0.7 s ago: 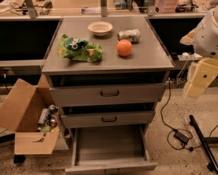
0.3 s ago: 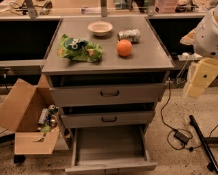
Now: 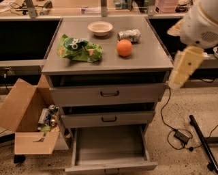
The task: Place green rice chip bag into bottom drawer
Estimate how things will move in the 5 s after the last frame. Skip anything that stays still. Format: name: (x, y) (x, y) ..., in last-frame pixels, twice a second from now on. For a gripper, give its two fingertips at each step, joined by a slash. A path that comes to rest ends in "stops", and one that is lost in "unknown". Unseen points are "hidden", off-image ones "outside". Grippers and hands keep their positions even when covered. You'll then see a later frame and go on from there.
robot gripper: (173, 87)/(168, 32) (140, 66)/(139, 20) (127, 59)/(127, 16) (119, 59)/(119, 18) (102, 58)/(105, 21) (90, 59)/(93, 25) (85, 61)/(87, 31) (83, 61)/(86, 38) (85, 60)/(87, 49) (85, 58)/(86, 50) (83, 54)/(84, 47)

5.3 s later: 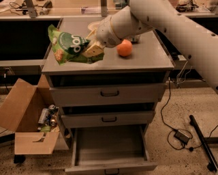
green rice chip bag: (74, 46) (84, 67) (94, 87) (101, 101) (107, 112) (115, 127) (118, 138) (120, 146) (120, 147) (121, 148) (122, 148)
robot gripper: (82, 54)/(84, 47) (92, 72)/(93, 65) (102, 90)/(101, 84) (109, 102)/(107, 96) (113, 115)/(112, 109) (118, 131)/(118, 125) (121, 142)/(121, 136) (123, 149)/(123, 144) (123, 151)/(123, 145) stops

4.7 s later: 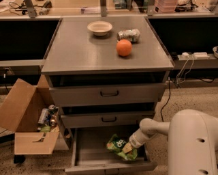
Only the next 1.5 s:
green rice chip bag: (122, 148) (122, 149) (122, 151) (122, 152)
robot gripper: (124, 152)/(123, 147) (123, 152)/(123, 147) (121, 153)/(122, 145) (119, 154)/(122, 143)

